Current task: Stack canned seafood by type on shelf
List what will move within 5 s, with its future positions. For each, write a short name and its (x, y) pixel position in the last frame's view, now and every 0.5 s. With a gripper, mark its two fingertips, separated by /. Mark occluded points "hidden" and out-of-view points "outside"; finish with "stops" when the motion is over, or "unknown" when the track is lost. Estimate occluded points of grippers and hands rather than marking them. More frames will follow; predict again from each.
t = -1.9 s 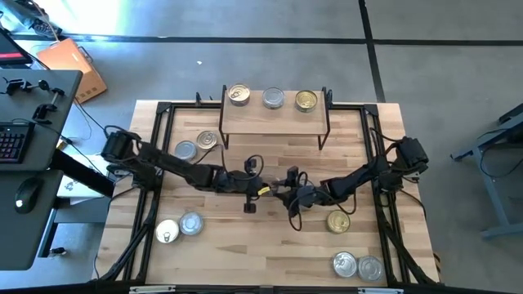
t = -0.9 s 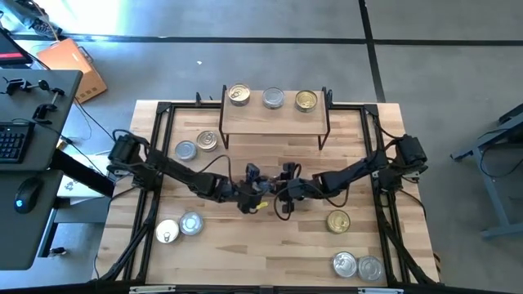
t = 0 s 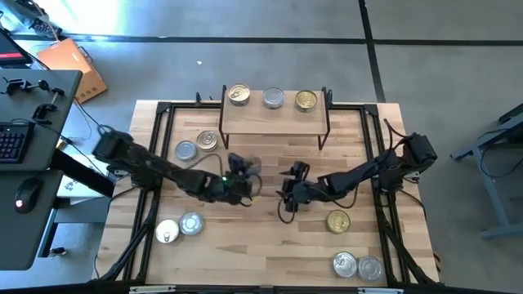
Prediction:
pink-labelled ribbed can: (252, 166) (242, 127) (239, 120) stops
silver can: (191, 223) (191, 223) (191, 223) (191, 223) (191, 223) (191, 223) (191, 223) (194, 222) (203, 218) (211, 215) (217, 213)
robot's left gripper: (252, 162)/(252, 170) (242, 124)/(243, 132) (241, 117)/(242, 130) (241, 113)/(242, 128) (239, 112)/(242, 127) (249, 149)/(250, 162) (237, 187)/(237, 197) (189, 219)/(190, 222) (222, 202)/(223, 202) (219, 212)/(219, 213) (205, 217)/(205, 217)
robot's right gripper: (276, 191)/(280, 174) (276, 192)/(280, 176) (277, 192)/(280, 176) (277, 192)/(280, 176) (276, 193)/(280, 176) (298, 207)/(299, 189) (312, 223)/(310, 205) (301, 206)/(303, 188) (295, 201)/(298, 183) (283, 203)/(285, 185) (278, 205)/(280, 187)

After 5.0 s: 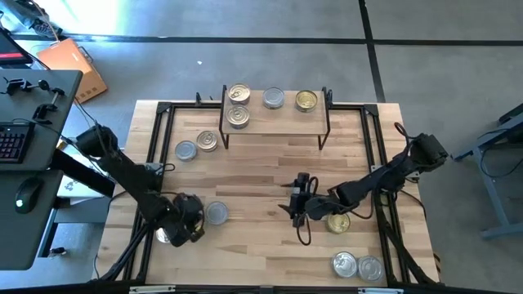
silver can: (217, 213) (233, 209) (234, 209) (234, 209) (234, 208) (234, 208) (234, 208) (237, 205) (240, 206) (242, 213) (242, 215)
robot's left gripper: (205, 217)/(205, 217) (239, 229)/(239, 230) (228, 214)/(228, 215) (219, 199)/(219, 199) (222, 209)/(222, 209) (223, 216)/(223, 217) (223, 220)/(223, 221) (224, 231)/(224, 232) (231, 217)/(229, 225) (235, 213)/(233, 223) (234, 221)/(232, 225)
robot's right gripper: (278, 205)/(280, 187) (278, 210)/(277, 192) (254, 224)/(247, 208) (232, 220)/(228, 208) (230, 223)/(226, 211) (233, 223)/(232, 211) (238, 218)/(237, 211) (234, 214)/(234, 214) (235, 215)/(235, 215) (235, 226)/(235, 226) (232, 234)/(232, 234)

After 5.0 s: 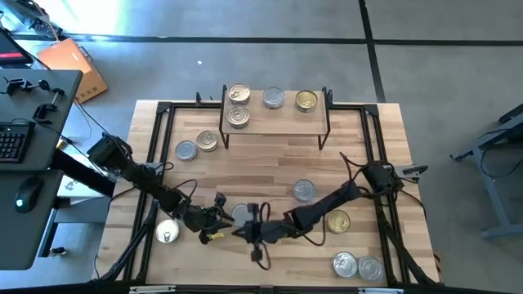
silver can: (242, 215) (238, 215) (241, 220) (242, 218) (243, 216) (247, 217) (256, 189) (266, 143) (269, 131) (270, 121) (271, 119)
robot's right gripper: (232, 234)/(232, 234) (241, 239)/(241, 239) (244, 238)/(242, 225) (249, 236)/(245, 222) (247, 230)/(245, 218) (244, 223)/(243, 216) (259, 208)/(261, 201) (266, 136)/(268, 130) (268, 133)/(271, 122) (268, 131)/(271, 119) (268, 128)/(272, 116)

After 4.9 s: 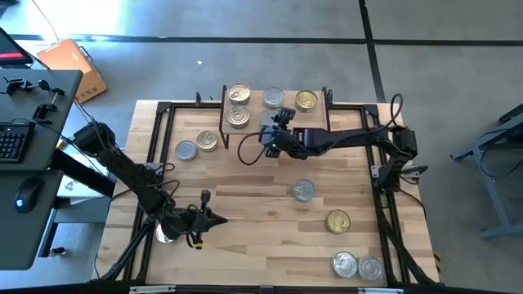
gold can: (337, 221) (337, 221) (337, 221) (337, 221) (314, 224) (289, 223) (256, 210) (255, 208) (256, 207) (255, 213) (252, 213)
robot's left gripper: (227, 221)/(227, 221) (227, 222)/(227, 222) (226, 224)/(226, 224) (226, 224)/(226, 224) (226, 224)/(226, 224) (226, 224)/(226, 224) (226, 222)/(226, 222) (235, 199)/(235, 199) (236, 198)/(236, 198) (234, 203)/(234, 203) (232, 222)/(231, 224)
robot's right gripper: (268, 129)/(272, 117) (268, 138)/(274, 125) (300, 223)/(304, 208) (325, 242)/(331, 229) (326, 229)/(328, 223) (278, 232)/(279, 230) (254, 224)/(255, 221) (263, 223)/(259, 214) (259, 218)/(259, 217) (255, 224)/(255, 224) (250, 224)/(250, 224)

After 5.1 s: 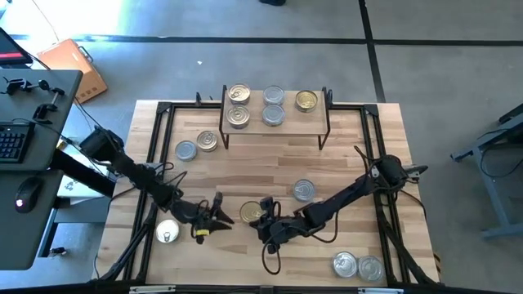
gold can: (251, 212) (251, 213) (251, 214) (253, 216) (257, 212) (261, 205) (281, 171) (300, 138) (305, 124) hidden hidden
robot's left gripper: (234, 224)/(232, 228) (251, 218)/(248, 224) (249, 215)/(248, 219) (250, 216)/(249, 221) (254, 211)/(253, 217) (255, 211)/(254, 217) (248, 204)/(248, 212) (248, 208)/(249, 217) stops
robot's right gripper: (250, 224)/(250, 224) (250, 224)/(250, 224) (249, 224)/(249, 224) (257, 231)/(254, 219) (261, 225)/(260, 212) (260, 217)/(259, 211) (282, 199)/(282, 193) (303, 139)/(304, 133) (304, 132)/(305, 124) (298, 137)/(302, 120) (301, 129)/(307, 117)

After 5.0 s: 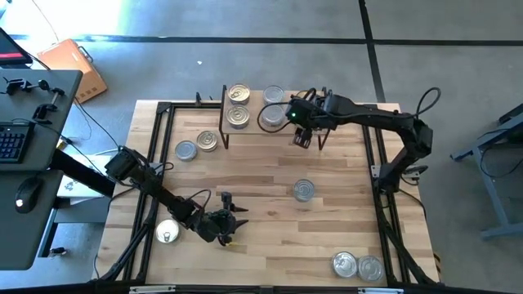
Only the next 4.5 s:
robot's right gripper: (301, 129)/(307, 117) (299, 121)/(304, 112) (306, 99)/(306, 99) (307, 97)/(307, 97) (273, 99)/(273, 99) (273, 101)/(273, 101) (274, 96)/(274, 96) (255, 161)/(255, 161) (282, 230)/(282, 230) (318, 239)/(321, 234)

